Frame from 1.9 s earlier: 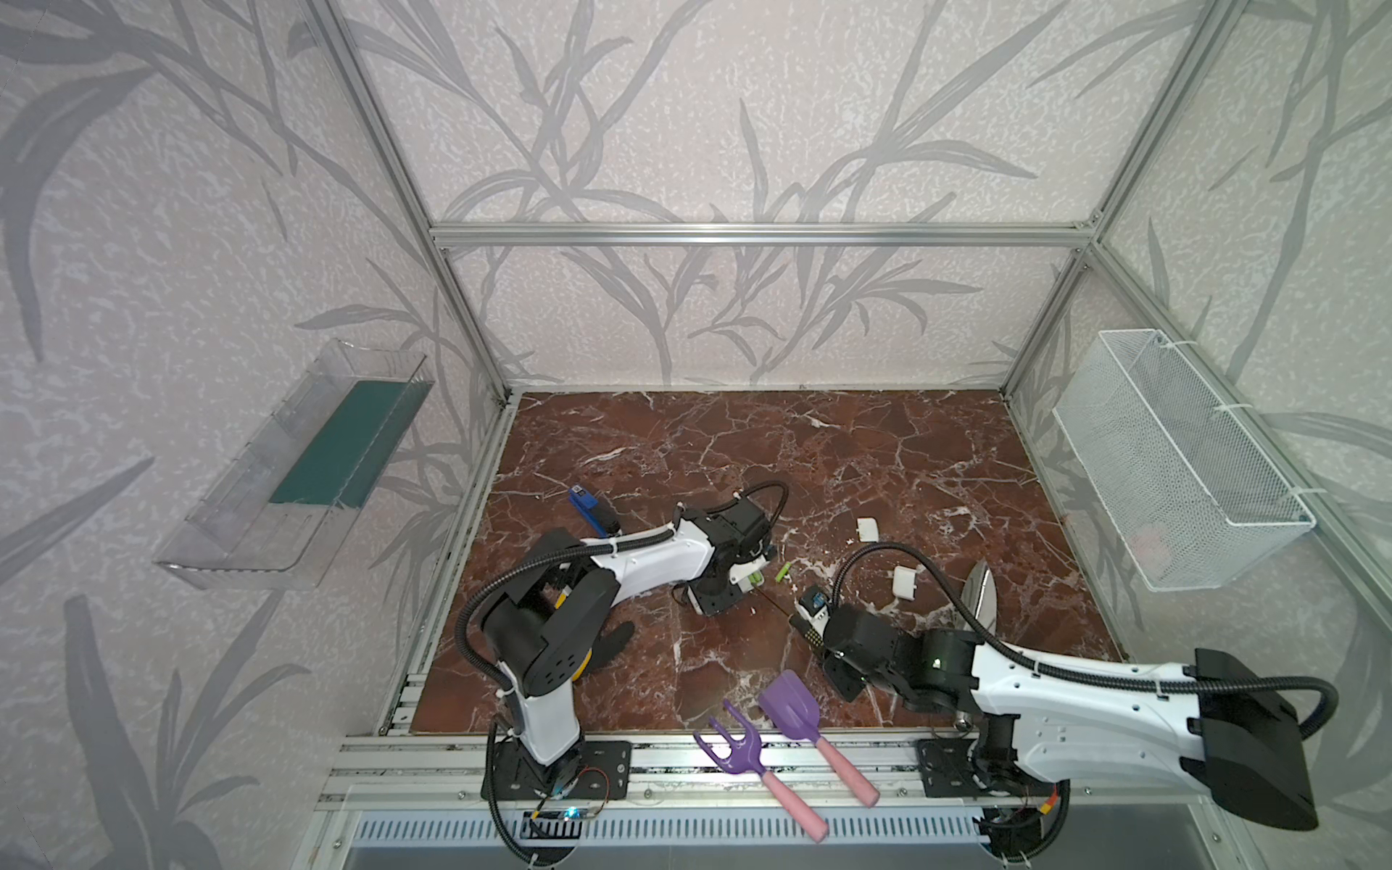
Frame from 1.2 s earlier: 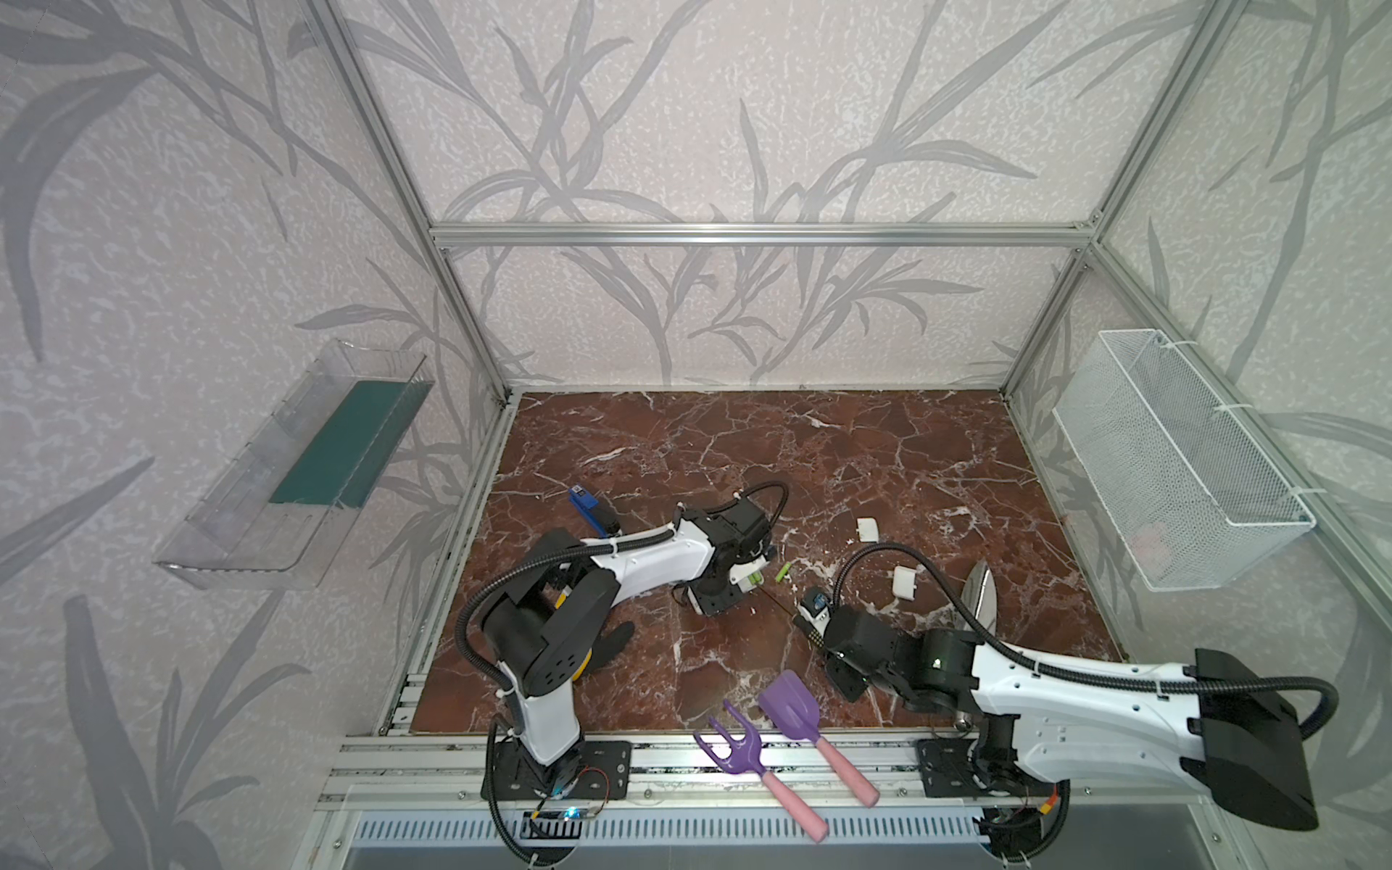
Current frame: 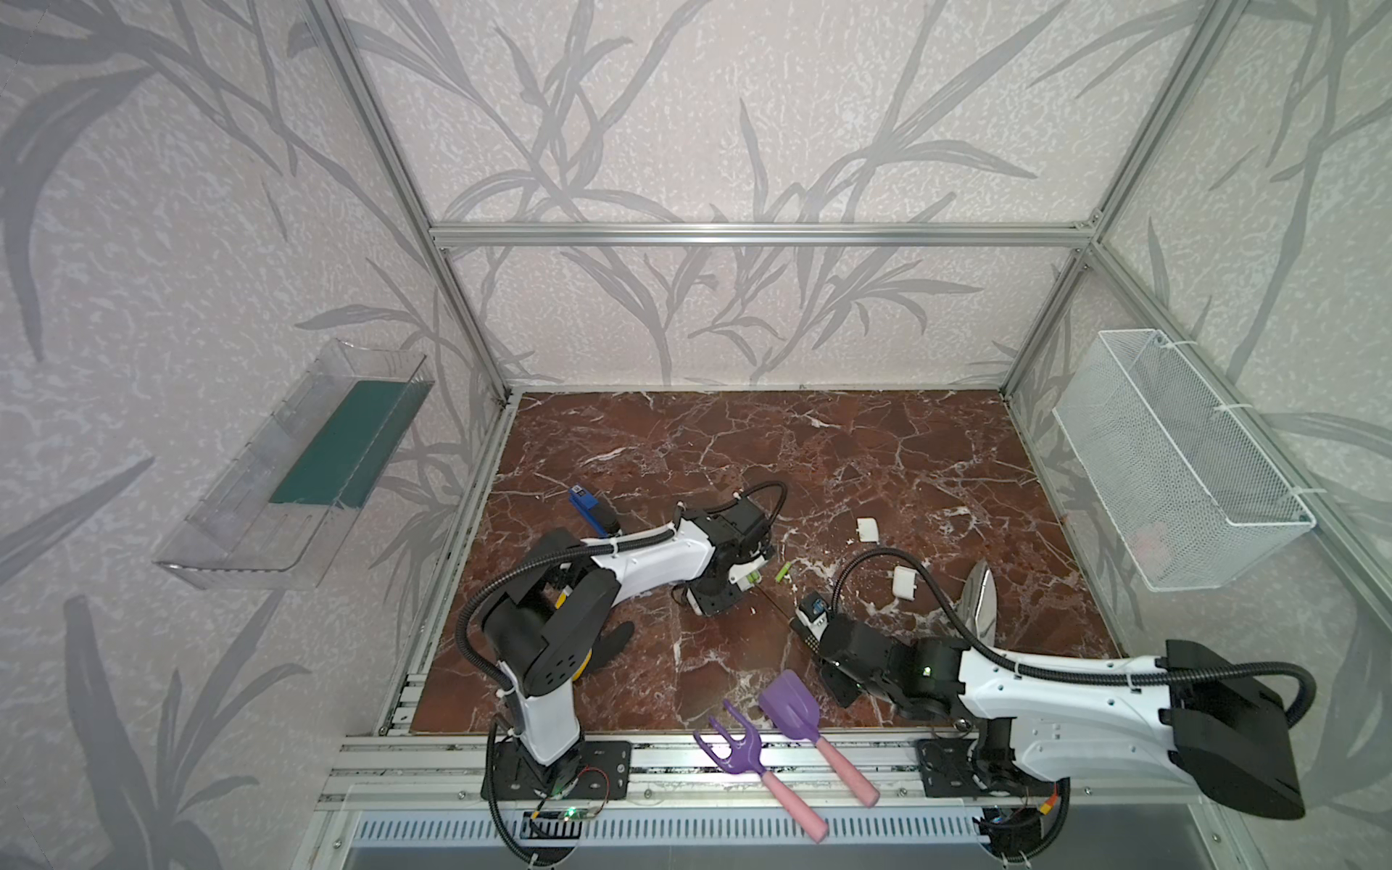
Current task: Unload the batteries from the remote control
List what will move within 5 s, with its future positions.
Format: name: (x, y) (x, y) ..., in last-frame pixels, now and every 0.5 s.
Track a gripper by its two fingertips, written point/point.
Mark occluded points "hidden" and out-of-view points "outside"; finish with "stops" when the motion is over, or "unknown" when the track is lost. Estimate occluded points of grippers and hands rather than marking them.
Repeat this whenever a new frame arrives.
green battery: (753, 579) (754, 579) (758, 580) (780, 613) (790, 618) hidden hidden hidden hidden hidden hidden
robot's right gripper: (815, 657)/(825, 648) (817, 662)/(827, 653) (815, 656)/(825, 647) (812, 649)/(822, 641) (815, 651)/(825, 643) (811, 644)/(821, 635) (814, 656)/(825, 647) (810, 655)/(821, 646) (803, 650)/(815, 643) (792, 646)/(804, 639) (788, 646)/(800, 639)

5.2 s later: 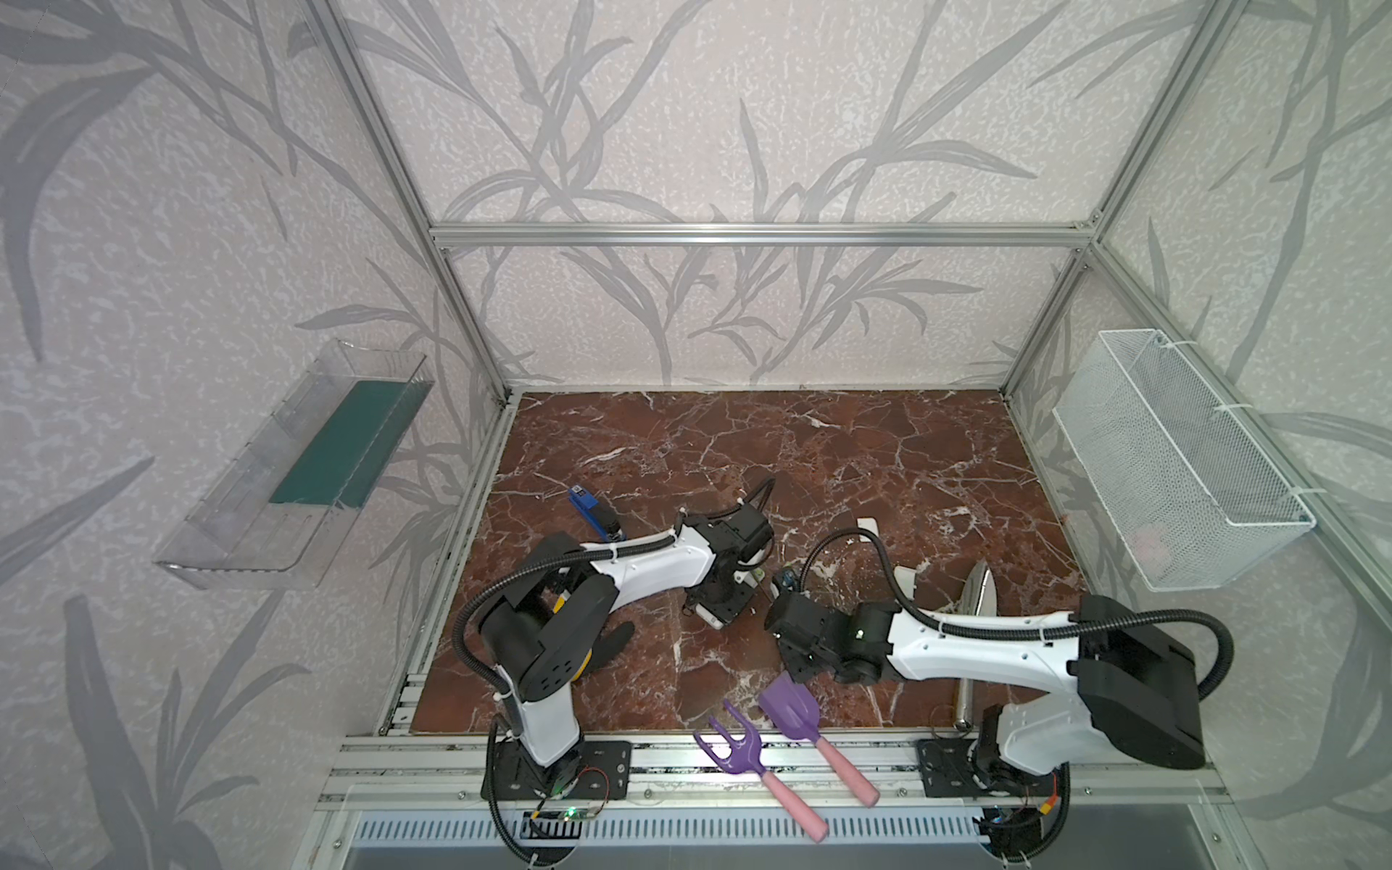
black and yellow screwdriver: (781, 611) (783, 611) (787, 609) (808, 590) (819, 584) (812, 585) (801, 589) (796, 585) (794, 585) (788, 585) (773, 580)
robot's left gripper: (715, 598)/(736, 614) (717, 599)/(737, 614) (718, 598)/(739, 613) (722, 591)/(743, 605) (717, 596)/(741, 613) (704, 575)/(748, 603) (669, 518)/(714, 547) (677, 522)/(702, 565) (680, 522)/(697, 562) (684, 531)/(693, 554) (677, 533)/(685, 550)
robot's right gripper: (789, 645)/(800, 639) (790, 646)/(802, 640) (790, 644)/(802, 638) (814, 616)/(826, 611) (827, 609)/(839, 604) (819, 613)/(831, 607) (808, 616)/(819, 610) (805, 614)/(816, 608) (802, 616)/(813, 609) (798, 614)/(809, 608) (779, 609)/(790, 603)

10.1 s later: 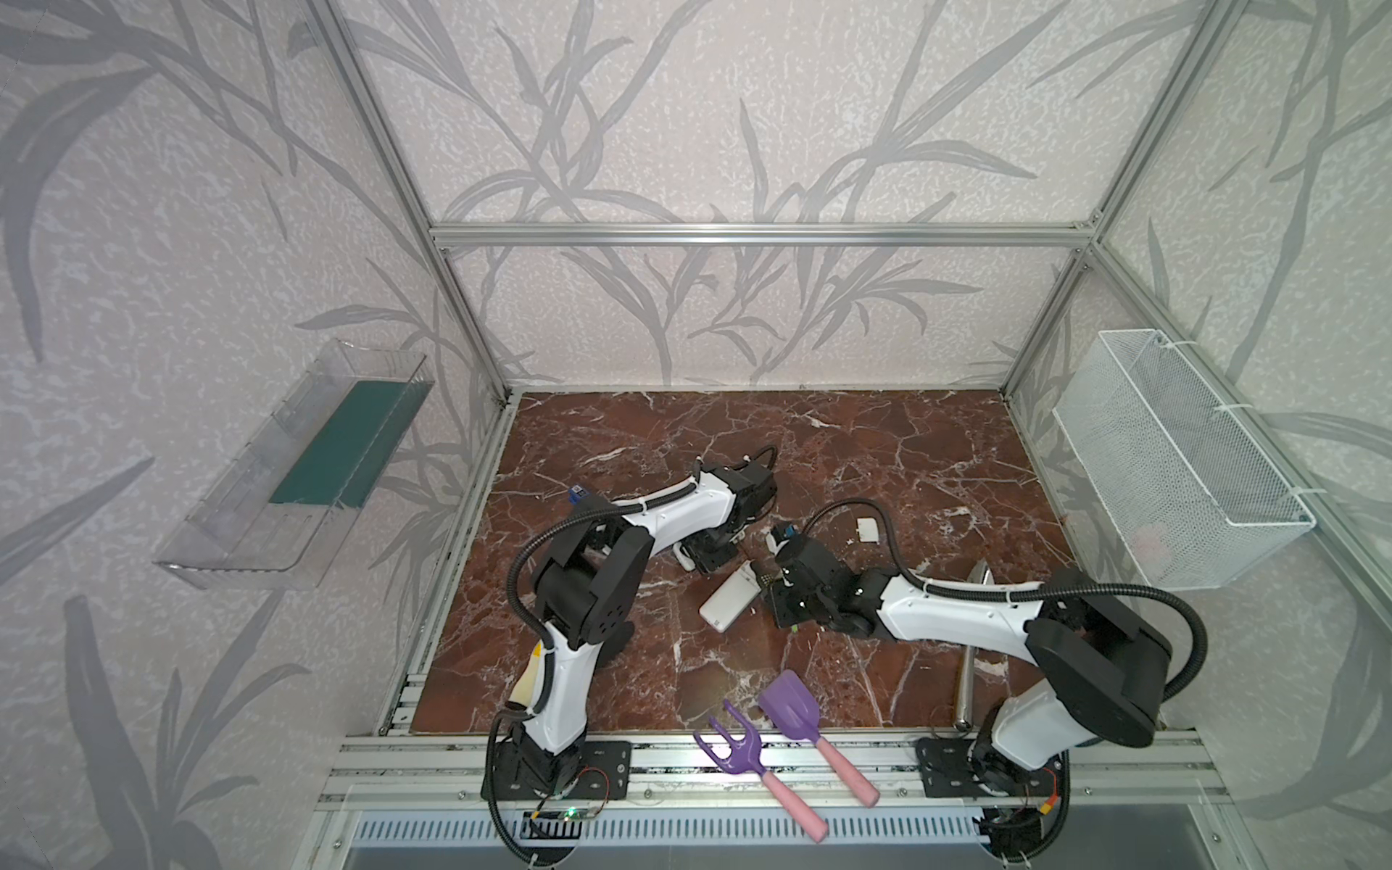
black and yellow screwdriver: (763, 579) (769, 575) (797, 569) (820, 568) stops
robot's left gripper: (684, 545)/(699, 567) (677, 548)/(692, 569) (677, 552)/(695, 575) (676, 553)/(696, 576) (673, 548)/(696, 573) (667, 523)/(699, 551) (614, 493)/(663, 513) (583, 499)/(635, 508) (565, 503)/(615, 505) (565, 508)/(614, 509) (551, 507)/(601, 502)
robot's right gripper: (765, 596)/(776, 593) (773, 593)/(784, 590) (794, 572)/(806, 569) (827, 587)/(839, 586) (826, 594)/(839, 592) (816, 597)/(857, 590) (848, 532)/(899, 524) (885, 525)/(935, 517) (883, 519)/(932, 510) stops

